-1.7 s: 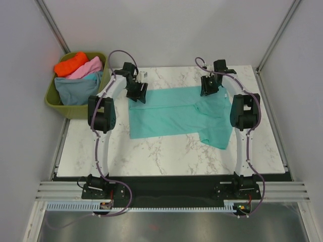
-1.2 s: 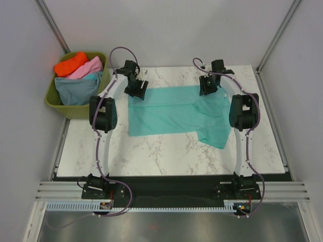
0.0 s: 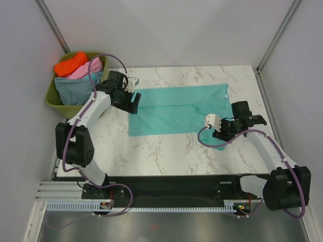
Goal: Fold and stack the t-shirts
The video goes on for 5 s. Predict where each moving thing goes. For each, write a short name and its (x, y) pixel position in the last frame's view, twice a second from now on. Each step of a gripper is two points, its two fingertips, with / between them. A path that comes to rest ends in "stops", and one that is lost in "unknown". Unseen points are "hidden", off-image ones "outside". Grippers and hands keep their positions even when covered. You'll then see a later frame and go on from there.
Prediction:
teal t-shirt: (183, 112) (183, 112) (183, 112) (183, 112) (183, 112) (183, 112) (183, 112) (183, 112) (182, 112) (182, 108) (182, 104)
robot's left gripper: (124, 108)/(136, 112) (124, 112)/(136, 116) (124, 111)/(136, 115) (118, 126)/(130, 129) (121, 135)/(130, 133) (123, 133)/(132, 130) (124, 134)/(132, 132) (129, 134)/(132, 134) (131, 131)/(131, 131) (132, 122)/(132, 122) (133, 111)/(133, 111)
robot's right gripper: (218, 139)/(219, 131) (220, 152)/(219, 143) (220, 152)/(219, 144) (220, 148)/(220, 148) (220, 146)/(220, 146) (219, 145)/(219, 145) (218, 144)/(218, 144) (218, 144)/(218, 144) (219, 142)/(219, 142) (220, 115)/(220, 115) (221, 94)/(221, 94)

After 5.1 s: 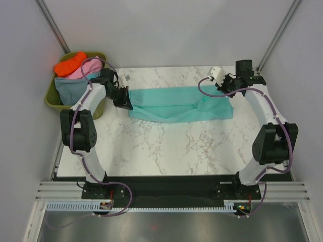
robot's left gripper: (132, 109)/(132, 109) (131, 103)/(131, 103) (130, 100)/(130, 100) (124, 100)/(131, 99) (135, 93)/(142, 94) (136, 104)/(142, 104) (136, 99)/(142, 99) (135, 104)/(142, 104) (136, 109)/(142, 110) (146, 129)/(152, 132) (149, 117)/(156, 121)
robot's right gripper: (221, 91)/(221, 91) (218, 82)/(218, 82) (213, 80)/(213, 80) (210, 78)/(214, 74) (208, 74)/(221, 66) (205, 88)/(218, 88) (203, 97)/(215, 97) (202, 101)/(214, 102) (202, 97)/(214, 97) (196, 86)/(208, 86) (198, 82)/(211, 82)

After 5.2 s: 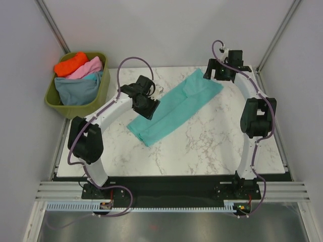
teal t-shirt: (176, 107) (176, 107) (175, 108) (177, 111) (181, 116) (181, 119) (181, 119) (181, 119) (181, 119) (181, 119) (180, 111)
robot's left gripper: (143, 114)/(151, 118) (129, 120)/(137, 122) (137, 126)/(138, 126) (148, 137)/(149, 137) (166, 151)/(166, 151) (166, 150)/(173, 158) (153, 136)/(162, 144) (155, 147)/(165, 145) (161, 156)/(168, 153) (165, 160)/(167, 159) (168, 145)/(168, 145)
robot's right gripper: (204, 78)/(216, 79) (204, 92)/(216, 95) (204, 92)/(212, 94) (202, 87)/(206, 88) (191, 83)/(196, 84) (187, 82)/(194, 83) (207, 99)/(214, 104) (198, 144)/(206, 151) (194, 155)/(202, 161) (195, 158)/(198, 160) (196, 144)/(196, 144)

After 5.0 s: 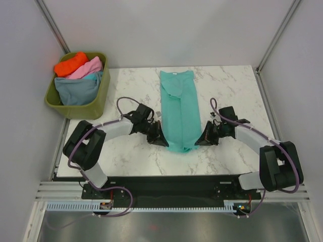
teal t-shirt: (180, 112) (180, 99) stops
robot's left gripper: (168, 145)/(168, 145) (166, 108)/(166, 108) (164, 97)/(164, 96) (158, 99)/(165, 95) (157, 117)/(164, 113) (164, 121)/(170, 117) (166, 121)/(169, 119) (165, 122)/(170, 117) (164, 123)/(170, 119) (166, 123)/(169, 120) (168, 123)/(168, 123)
robot's right gripper: (196, 144)/(196, 144) (196, 112)/(196, 112) (191, 94)/(191, 94) (194, 89)/(200, 92) (198, 113)/(203, 119) (197, 113)/(202, 118) (197, 114)/(201, 119) (197, 118)/(202, 123) (197, 117)/(201, 122) (197, 116)/(200, 119) (199, 118)/(199, 118)

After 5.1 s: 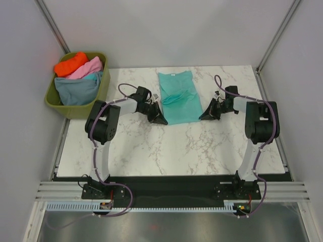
teal t-shirt: (180, 98) (180, 101) (179, 104) (179, 103) (177, 98) (177, 98) (178, 97) (180, 100) (181, 107) stops
robot's left gripper: (167, 123)/(167, 123) (167, 107)/(167, 107) (162, 114)/(162, 114) (158, 102)/(158, 102) (160, 90)/(160, 90) (161, 89)/(161, 89) (163, 90)/(163, 90) (160, 101)/(160, 101) (162, 117)/(162, 117) (163, 98)/(163, 98) (158, 90)/(167, 88)
robot's right gripper: (200, 118)/(200, 118) (202, 117)/(202, 117) (196, 107)/(196, 107) (191, 92)/(191, 92) (191, 90)/(191, 90) (191, 89)/(191, 89) (193, 92)/(193, 92) (197, 100)/(197, 100) (201, 116)/(201, 116) (198, 100)/(198, 100) (196, 89)/(203, 93)

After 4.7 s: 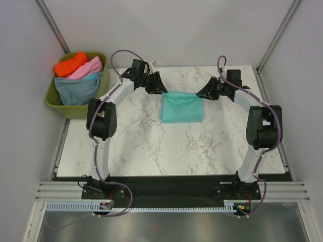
teal t-shirt: (182, 107) (182, 108) (182, 108) (182, 109) (182, 108) (197, 97) (218, 86) (232, 80) (239, 79) stops
robot's left gripper: (162, 93)/(167, 92) (157, 95)/(166, 93) (169, 104)/(176, 102) (172, 112)/(179, 109) (172, 111)/(179, 109) (167, 99)/(176, 99) (162, 97)/(171, 98) (160, 98)/(169, 100) (162, 102)/(171, 104) stops
robot's right gripper: (197, 94)/(199, 96) (199, 94)/(205, 98) (199, 104)/(204, 109) (196, 107)/(201, 113) (192, 112)/(192, 112) (210, 96)/(210, 96) (230, 87)/(230, 87) (245, 82)/(245, 82) (247, 79)/(260, 78) (243, 58)/(255, 59) (225, 87)/(233, 92)

